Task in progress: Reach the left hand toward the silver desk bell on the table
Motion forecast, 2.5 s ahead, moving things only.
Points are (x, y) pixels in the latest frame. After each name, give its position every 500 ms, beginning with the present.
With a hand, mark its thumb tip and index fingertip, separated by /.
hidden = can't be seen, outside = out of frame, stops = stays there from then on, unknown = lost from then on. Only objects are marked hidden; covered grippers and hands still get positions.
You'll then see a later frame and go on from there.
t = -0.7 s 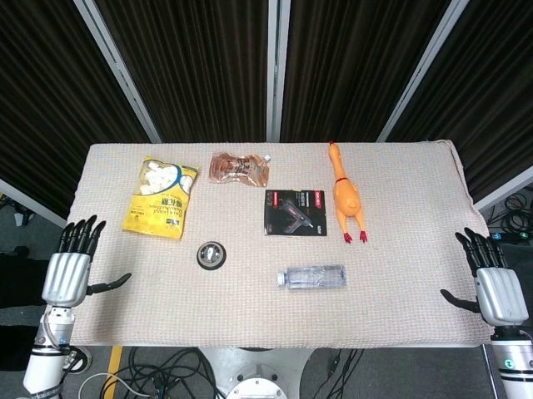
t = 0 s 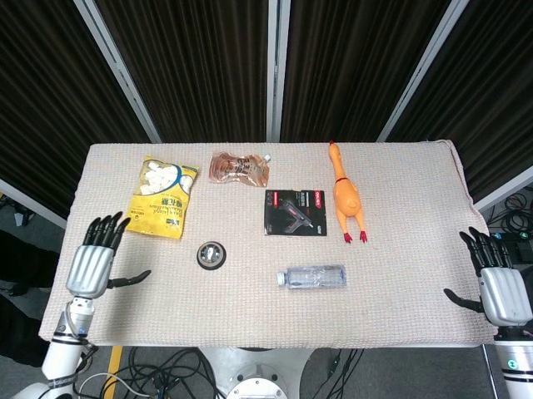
left robot hand: (151, 271)/(130, 218) (203, 275)/(196, 223) (232, 273)/(226, 225) (245, 276)/(236, 231) stops

